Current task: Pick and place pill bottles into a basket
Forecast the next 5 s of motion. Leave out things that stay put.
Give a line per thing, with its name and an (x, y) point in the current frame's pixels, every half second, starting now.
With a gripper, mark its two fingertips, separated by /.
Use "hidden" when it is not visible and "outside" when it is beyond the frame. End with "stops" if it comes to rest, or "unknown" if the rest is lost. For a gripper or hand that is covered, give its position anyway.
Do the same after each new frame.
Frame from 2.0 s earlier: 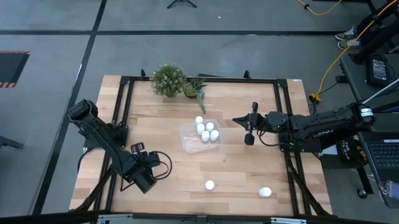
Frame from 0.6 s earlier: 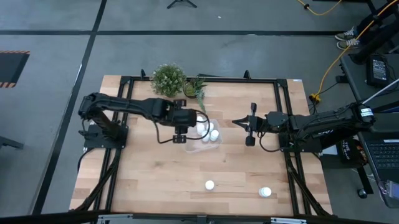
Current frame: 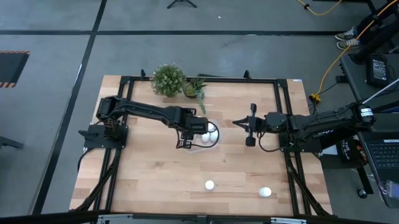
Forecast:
robot's left gripper: (192, 127)/(191, 133) (192, 126)/(191, 132) (193, 125)/(192, 131) (193, 126)/(192, 132) (194, 126)/(193, 132) (194, 125)/(193, 133) (194, 123)/(193, 131) (194, 121)/(193, 129) (196, 119)/(195, 127) (197, 113)/(194, 120) (196, 108)/(192, 115)

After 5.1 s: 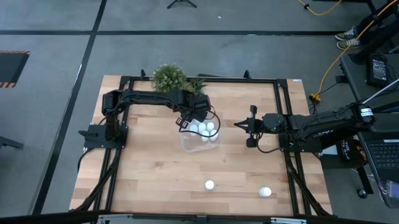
robot's left gripper: (196, 108)/(192, 115) (202, 105)/(198, 112) (207, 106)/(202, 113) (205, 107)/(199, 115) (203, 110)/(197, 117) (201, 114)/(193, 119) (202, 116)/(195, 121) stops

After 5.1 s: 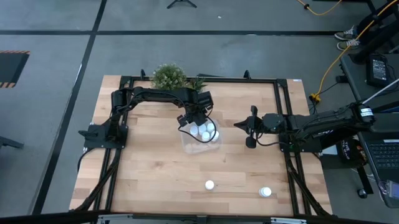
robot's left gripper: (201, 117)/(196, 121) (200, 118)/(196, 121) (198, 113)/(194, 117) (196, 106)/(192, 111) (193, 109)/(189, 114) (187, 126)/(183, 132) stops

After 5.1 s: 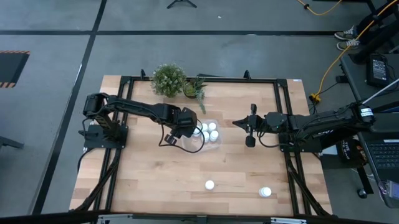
robot's left gripper: (186, 128)/(183, 132) (187, 127)/(183, 133) (189, 127)/(185, 133) (189, 126)/(185, 133) (188, 122)/(185, 128) (180, 120)/(180, 120) (181, 122)/(181, 122) (179, 131)/(179, 131) (179, 132)/(179, 132) stops
robot's right gripper: (233, 123)/(233, 123) (233, 123)/(233, 123) (233, 123)/(233, 123) (233, 123)/(233, 123) (233, 123)/(233, 123) (233, 125)/(233, 125) (232, 127)/(232, 126) (233, 130)/(233, 130) (238, 146)/(238, 146) (250, 178)/(250, 178) (269, 188)/(269, 188)

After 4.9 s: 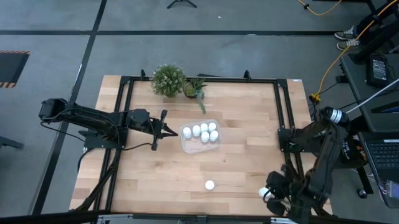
white pill bottle: (265, 192) (265, 192) (265, 192) (265, 192) (265, 192) (265, 192) (265, 192) (265, 192) (264, 190) (256, 183) (250, 173)
robot's right gripper: (267, 187)/(267, 187) (272, 195)/(272, 195) (270, 196)/(274, 190) (268, 198)/(276, 188) (266, 197)/(273, 188) (262, 195)/(271, 187) (262, 194)/(271, 187) (264, 193)/(272, 187) (265, 192)/(269, 188) (257, 185)/(262, 181) (251, 177)/(254, 170)

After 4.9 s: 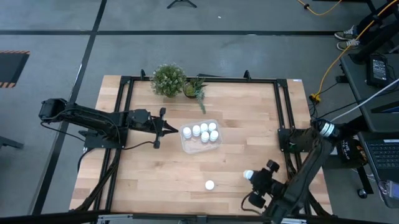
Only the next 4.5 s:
white pill bottle: (250, 175) (243, 164) (230, 151) (216, 142) (206, 138) (200, 136) stops
robot's right gripper: (251, 178)/(254, 172) (249, 166)/(251, 160) (234, 155)/(234, 148) (221, 144)/(219, 137) (209, 138)/(206, 132) (202, 138)/(200, 133) (201, 137)/(199, 131) (200, 139)/(198, 133) stops

